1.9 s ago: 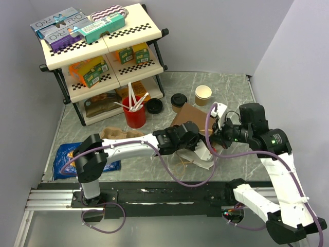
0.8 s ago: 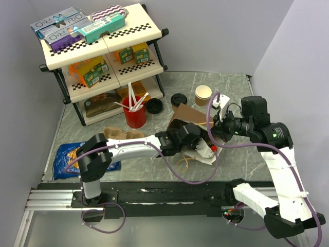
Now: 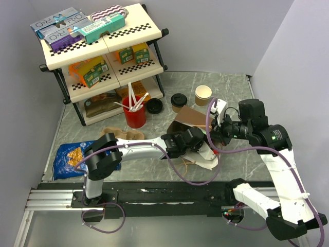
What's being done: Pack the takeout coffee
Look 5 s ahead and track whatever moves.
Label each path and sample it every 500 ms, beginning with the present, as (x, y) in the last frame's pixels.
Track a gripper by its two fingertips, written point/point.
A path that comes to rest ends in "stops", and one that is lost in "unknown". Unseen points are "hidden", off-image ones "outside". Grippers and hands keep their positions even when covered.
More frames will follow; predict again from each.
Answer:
brown paper bag: (195, 137) (195, 136) (195, 135) (195, 137) (197, 139) (196, 142) (195, 145) stops
robot's left gripper: (196, 127)/(194, 132) (199, 124)/(198, 128) (197, 123)/(196, 127) (196, 125)/(196, 130) (197, 123)/(196, 132) (195, 123)/(193, 137) (191, 126)/(191, 144) (192, 126)/(192, 144) (191, 134)/(191, 134) (197, 130)/(197, 130) (169, 124)/(171, 138)

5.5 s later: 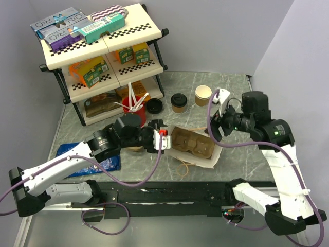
brown paper bag: (193, 146) (195, 139) (197, 133) (198, 129) (199, 128) (199, 129) (199, 129) (199, 129) (200, 129) (200, 129) (202, 127)
robot's left gripper: (167, 127)/(168, 143) (178, 107)/(182, 125) (199, 102)/(199, 117) (203, 95)/(205, 109) (205, 89)/(207, 100) (194, 86)/(198, 100) (190, 87)/(193, 100) (196, 96)/(197, 102) (198, 98)/(199, 101) (204, 99)/(204, 103) (207, 102)/(207, 102)
robot's right gripper: (205, 131)/(215, 118) (206, 122)/(217, 108) (209, 122)/(221, 107) (206, 128)/(216, 113) (199, 120)/(208, 107) (196, 118)/(204, 106) (197, 115)/(199, 113) (199, 116)/(199, 115) stops

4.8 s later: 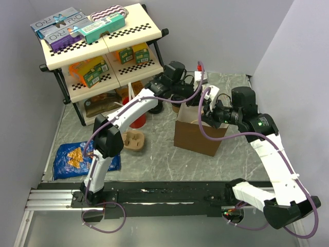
brown paper bag: (200, 129) (203, 122) (200, 109) (196, 107) (193, 114) (196, 110) (196, 110) (197, 110) (199, 112) stops
robot's left gripper: (207, 104)/(207, 105) (204, 93)/(204, 93) (196, 70)/(196, 70) (195, 70)/(195, 70) (185, 81)/(192, 96) (184, 68)/(194, 83) (190, 77)/(197, 91) (193, 86)/(196, 92) (196, 89)/(197, 90) (199, 94)/(200, 99) (200, 100)/(200, 100)
robot's right gripper: (199, 118)/(199, 117) (203, 109)/(203, 109) (203, 97)/(203, 97) (197, 97)/(197, 97) (194, 127)/(204, 109) (198, 115)/(209, 95) (202, 111)/(210, 94) (203, 116)/(207, 103) (199, 124)/(203, 110) (200, 133)/(205, 118) (200, 130)/(208, 111)

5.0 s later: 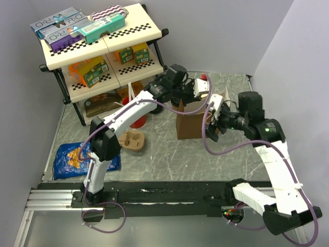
brown paper bag: (200, 114) (190, 114) (192, 136) (191, 146) (183, 146) (179, 142) (179, 141) (180, 140) (181, 134) (183, 122) (184, 122)
cardboard cup carrier: hidden (183, 119) hidden (188, 157) hidden (173, 148) hidden hidden hidden hidden hidden
robot's left gripper: (200, 100)/(200, 100) (187, 103)/(187, 103) (186, 136)/(186, 136) (187, 129)/(187, 129) (182, 123)/(182, 123) (173, 104)/(178, 118) (159, 114)/(158, 134) (172, 134)/(171, 138) (174, 123)/(174, 123) (175, 115)/(175, 115) (175, 116)/(175, 116)
robot's right gripper: (200, 131)/(208, 113) (210, 117)/(227, 97) (211, 114)/(228, 99) (212, 112)/(230, 98) (206, 117)/(220, 101) (199, 123)/(209, 106) (190, 125)/(197, 109) (187, 119)/(189, 114) (190, 99)/(190, 99) (189, 91)/(189, 91) (188, 93)/(188, 93)

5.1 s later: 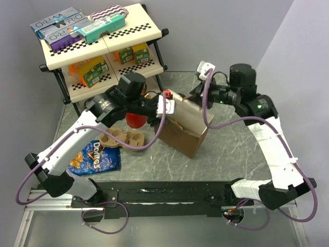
brown paper bag: (184, 124) (179, 129) (178, 130) (178, 130) (189, 131) (208, 131) (216, 131) stops
robot's left gripper: (175, 109)/(174, 123) (163, 93)/(167, 115) (143, 80)/(155, 98) (140, 79)/(152, 95) (144, 80)/(155, 96) (145, 83)/(156, 99) (155, 76)/(166, 89) (177, 87)/(185, 101) (177, 91)/(183, 105) stops
robot's right gripper: (187, 98)/(189, 93) (191, 105)/(202, 87) (187, 116)/(196, 99) (190, 118)/(192, 112) (206, 118)/(206, 118) (232, 118)/(232, 118) (236, 120)/(241, 113) (230, 121)/(242, 108) (228, 122)/(240, 110) stops

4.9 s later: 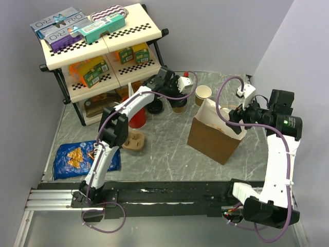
coffee cup with black lid: (179, 103) (174, 109) (174, 110) (174, 110) (174, 110) (174, 110) (173, 108) (173, 109) (173, 112) (173, 106) (179, 100)
robot's left gripper: (178, 93)/(182, 105) (172, 100)/(176, 110) (166, 108)/(170, 122) (172, 95)/(177, 108) (173, 98)/(176, 111) (173, 98)/(176, 112) (174, 99)/(177, 110) (174, 100)/(176, 110) (172, 101)/(175, 112) (170, 94)/(172, 108) (175, 87)/(176, 105)
robot's right gripper: (227, 123)/(239, 111) (225, 121)/(237, 110) (224, 118)/(236, 108) (222, 122)/(234, 112) (222, 124)/(234, 113) (222, 124)/(233, 113) (221, 124)/(233, 113) (221, 122)/(233, 113) (222, 115)/(235, 105) (228, 114)/(239, 105) (234, 115)/(237, 113)

